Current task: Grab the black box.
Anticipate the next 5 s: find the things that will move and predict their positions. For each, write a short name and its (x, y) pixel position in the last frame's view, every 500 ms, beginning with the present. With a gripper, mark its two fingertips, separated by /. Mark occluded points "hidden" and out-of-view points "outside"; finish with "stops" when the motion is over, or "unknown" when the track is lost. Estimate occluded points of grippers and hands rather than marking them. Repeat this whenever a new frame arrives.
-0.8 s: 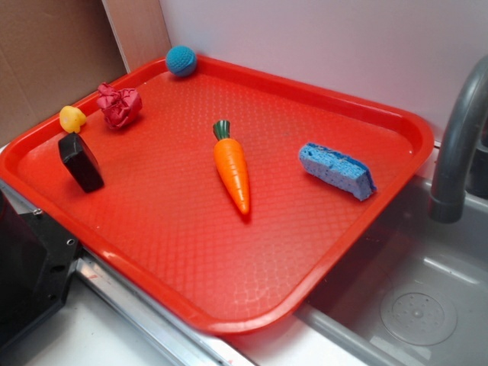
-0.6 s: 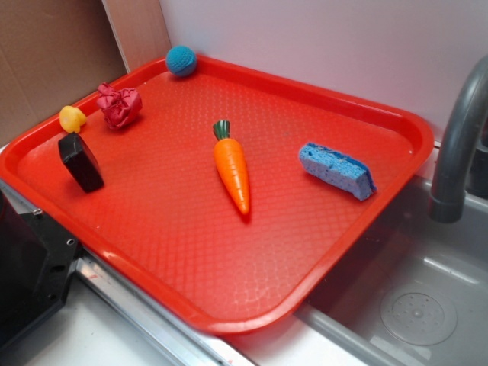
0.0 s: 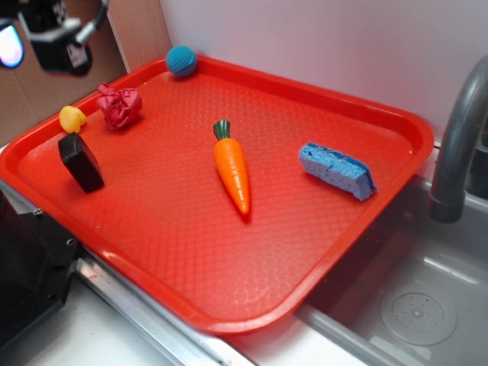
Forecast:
black box: (81, 162) (82, 162) (88, 159) (95, 161) (99, 164) (99, 164) (99, 164) (99, 164) (99, 164) (99, 164) (103, 167)
robot's right gripper: (24, 70)/(79, 74) (30, 128)/(94, 131) (34, 152)/(90, 148) (72, 165)/(125, 158) (77, 156)/(119, 156) (107, 41)/(119, 43) (74, 27)/(80, 31) (104, 95)/(80, 121) (127, 122)/(89, 159) (108, 138)/(89, 179) (92, 150)/(81, 190)

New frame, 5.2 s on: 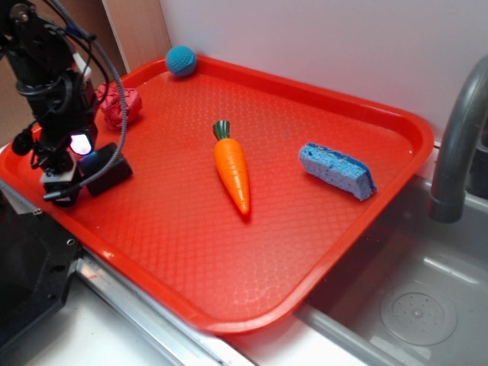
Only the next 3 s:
black box: (104, 169) (110, 167) (115, 164) (115, 167) (113, 174) (100, 162) (84, 58)
robot's right gripper: (89, 152)/(78, 191) (96, 152)/(90, 177) (95, 92)/(88, 133) (122, 110)/(120, 146) (132, 161)/(131, 196) (127, 167)/(125, 200) (97, 57)/(115, 82)

